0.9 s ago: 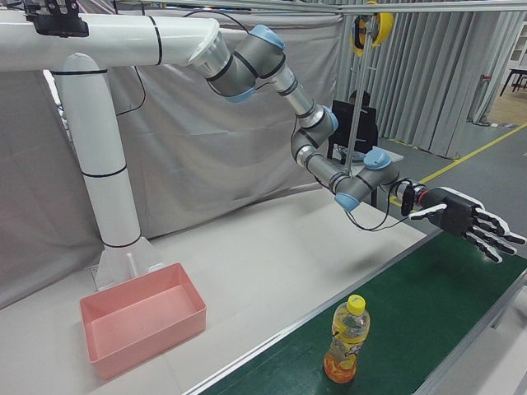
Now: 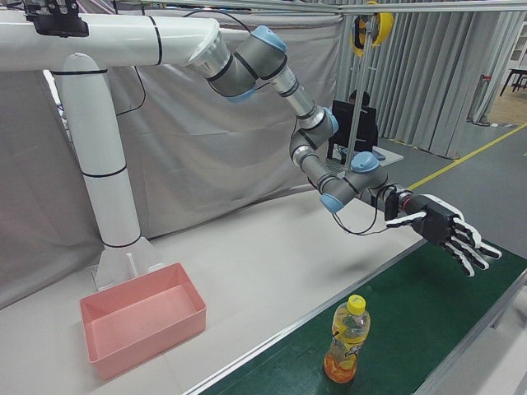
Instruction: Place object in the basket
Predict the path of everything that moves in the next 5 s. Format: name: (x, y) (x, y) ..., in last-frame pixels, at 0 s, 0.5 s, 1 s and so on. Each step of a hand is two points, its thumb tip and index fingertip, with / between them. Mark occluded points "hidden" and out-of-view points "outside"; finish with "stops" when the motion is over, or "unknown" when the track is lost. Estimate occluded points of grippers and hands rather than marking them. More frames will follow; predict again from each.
yellow-capped drink bottle: (347, 341) (347, 341) (347, 341) (347, 341) (346, 341) (344, 339) (328, 328) (279, 309) (215, 288) (173, 278) (169, 280)
five-fingered robot hand: (387, 225)/(500, 255) (364, 247)/(476, 288) (341, 270)/(452, 321) (318, 292)/(428, 354) (307, 303)/(418, 376) (304, 316)/(393, 380) (309, 326)/(327, 337) (258, 306)/(272, 315) (195, 283)/(200, 294) (156, 269)/(153, 289) (154, 265)/(146, 298)

